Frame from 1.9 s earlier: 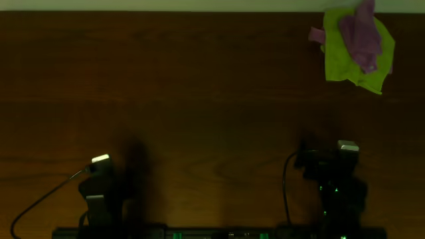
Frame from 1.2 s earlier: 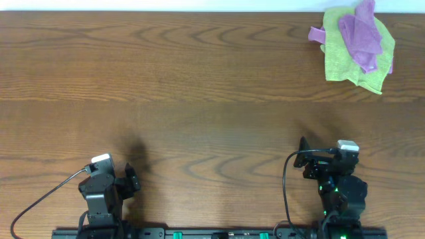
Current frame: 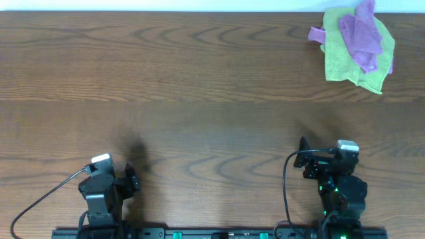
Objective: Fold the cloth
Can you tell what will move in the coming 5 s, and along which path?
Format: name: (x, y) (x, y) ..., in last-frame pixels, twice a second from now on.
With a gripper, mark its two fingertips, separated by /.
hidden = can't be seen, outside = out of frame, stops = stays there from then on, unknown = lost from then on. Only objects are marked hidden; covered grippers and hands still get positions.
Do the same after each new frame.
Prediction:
robot's right gripper: (303, 138)/(335, 143) (303, 138)/(335, 143) (304, 138)/(336, 143) (323, 136)/(358, 149) (335, 121)/(370, 134) (350, 90)/(382, 107) (360, 74)/(390, 90) (357, 60)/(384, 75) (356, 47)/(383, 61) (344, 60)/(368, 75) (347, 53)/(371, 68)

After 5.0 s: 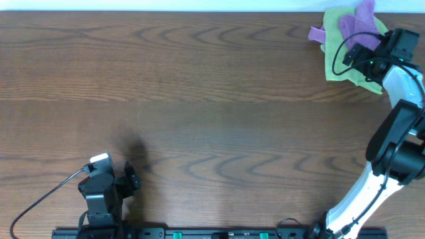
purple cloth: (361, 37) (361, 37) (359, 37) (360, 33) (359, 30) (350, 21) (300, 14) (269, 16) (252, 23) (239, 38) (232, 65)
robot's right gripper: (347, 53)/(371, 68) (358, 39)/(383, 53) (350, 53)/(371, 66) (360, 51)/(363, 53) (366, 40)/(366, 40) (353, 22)/(353, 22) (308, 16)/(308, 16) outside (246, 14)/(246, 14) (232, 47)/(272, 31) (251, 80)/(287, 69)

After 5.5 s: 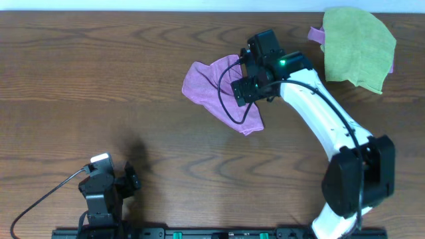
purple cloth: (224, 93) (224, 93) (224, 93) (224, 93) (224, 93) (225, 92) (226, 88) (226, 85) (231, 83) (235, 81) (238, 80)
robot's left gripper: (97, 174)/(129, 164) (97, 174)/(129, 164) (97, 174)/(129, 164) (97, 174)/(129, 164) (97, 174)/(129, 164) (97, 174)/(129, 164) (97, 174)/(129, 164) (97, 174)/(129, 164) (97, 174)/(129, 164) (95, 167)/(127, 157) (103, 144)/(135, 139)
robot's right gripper: (236, 96)/(262, 87) (224, 69)/(247, 61) (230, 65)/(246, 61) (229, 63)/(229, 63) (226, 60)/(226, 60) (232, 64)/(232, 64) (234, 65)/(234, 65) (257, 57)/(257, 57) (261, 56)/(267, 56) (251, 44)/(279, 44) (276, 33)/(314, 32)

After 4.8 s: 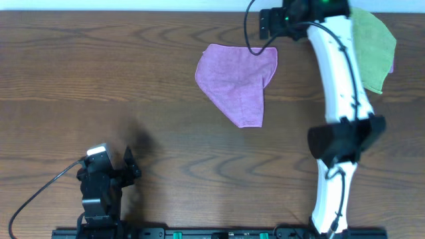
robot's left gripper: (97, 157)/(129, 148) (104, 128)/(138, 127) (107, 130)/(139, 128) (123, 141)/(150, 138) (134, 142)/(158, 141) (130, 142)/(154, 139) (128, 148)/(153, 143) (130, 152)/(154, 146) (129, 147)/(151, 140) (147, 130)/(166, 123) (205, 87)/(228, 89)
robot's right gripper: (263, 30)/(297, 30) (277, 51)/(322, 46) (292, 107)/(344, 100) (314, 148)/(362, 148) (303, 144)/(346, 149) (337, 120)/(372, 140) (311, 130)/(342, 145) (296, 133)/(326, 142) stops

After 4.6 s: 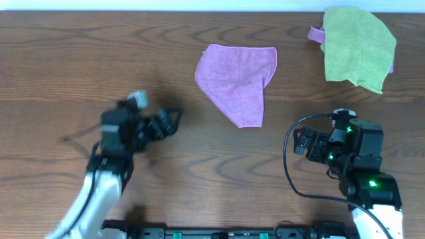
robot's left gripper: (161, 116)/(181, 110) (208, 89)/(232, 91) (202, 88)/(228, 91) (192, 87)/(219, 92) (189, 76)/(215, 81) (190, 74)/(215, 79) (194, 77)/(210, 79) (195, 78)/(210, 80) (188, 76)/(203, 78) (197, 78)/(205, 79) (206, 87)/(207, 87)

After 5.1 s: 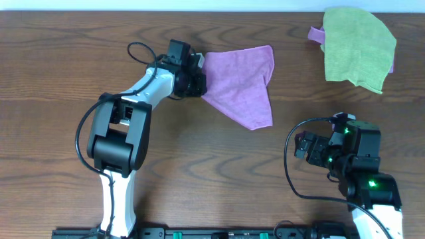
purple cloth: (238, 84) (220, 94) (214, 96) (209, 98) (205, 100) stops
robot's left gripper: (205, 91)/(206, 91) (186, 102)/(187, 102) (177, 110)/(178, 110) (172, 96)/(172, 96) (160, 85)/(188, 90) (157, 70)/(188, 72) (138, 111)/(173, 110) (149, 147)/(179, 142) (154, 144)/(183, 139) stops
robot's right gripper: (297, 136)/(328, 145) (297, 136)/(328, 145) (296, 137)/(327, 145) (296, 136)/(327, 144) (296, 136)/(327, 143) (284, 125)/(310, 128) (248, 101)/(275, 97) (214, 105)/(235, 97) (219, 96)/(219, 96) (221, 86)/(221, 86) (232, 70)/(232, 70)

